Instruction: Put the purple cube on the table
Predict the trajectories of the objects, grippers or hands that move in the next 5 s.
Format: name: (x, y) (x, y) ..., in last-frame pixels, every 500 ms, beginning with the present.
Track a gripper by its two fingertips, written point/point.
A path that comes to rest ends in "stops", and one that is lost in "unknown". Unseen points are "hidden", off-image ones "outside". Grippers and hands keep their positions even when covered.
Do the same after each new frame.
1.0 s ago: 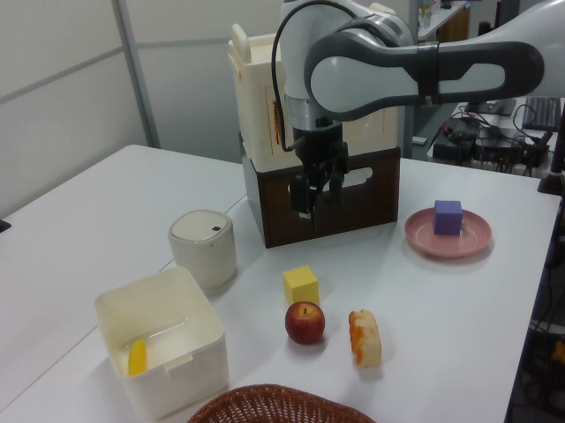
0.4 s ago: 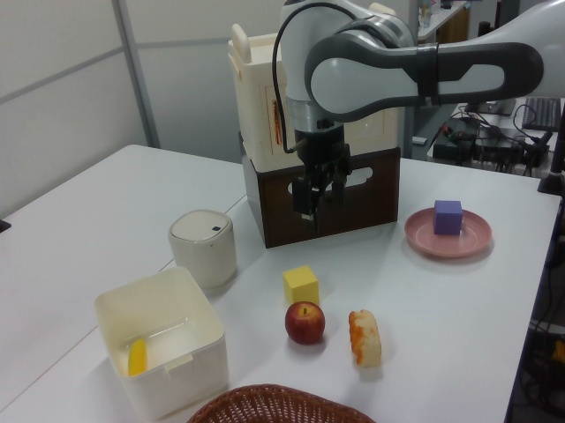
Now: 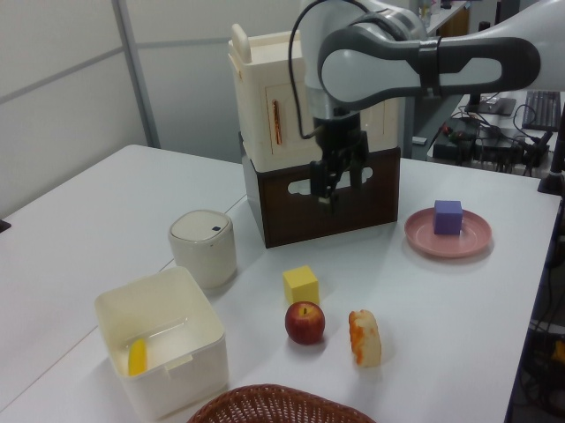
purple cube: (448, 218) (448, 218) (448, 218) (448, 218) (448, 218) (448, 216) (445, 207) (403, 212) (346, 245) (335, 264) (332, 261)
gripper: (356, 189)/(331, 212) (397, 160)/(380, 180) (429, 159)/(421, 179) (445, 175)/(443, 197) (455, 194)/(456, 215) (449, 213)/(450, 232) (449, 204)/(449, 218) (408, 210)/(403, 224) (350, 243)/(338, 259) (346, 235)/(328, 259) (316, 218)/(294, 244)

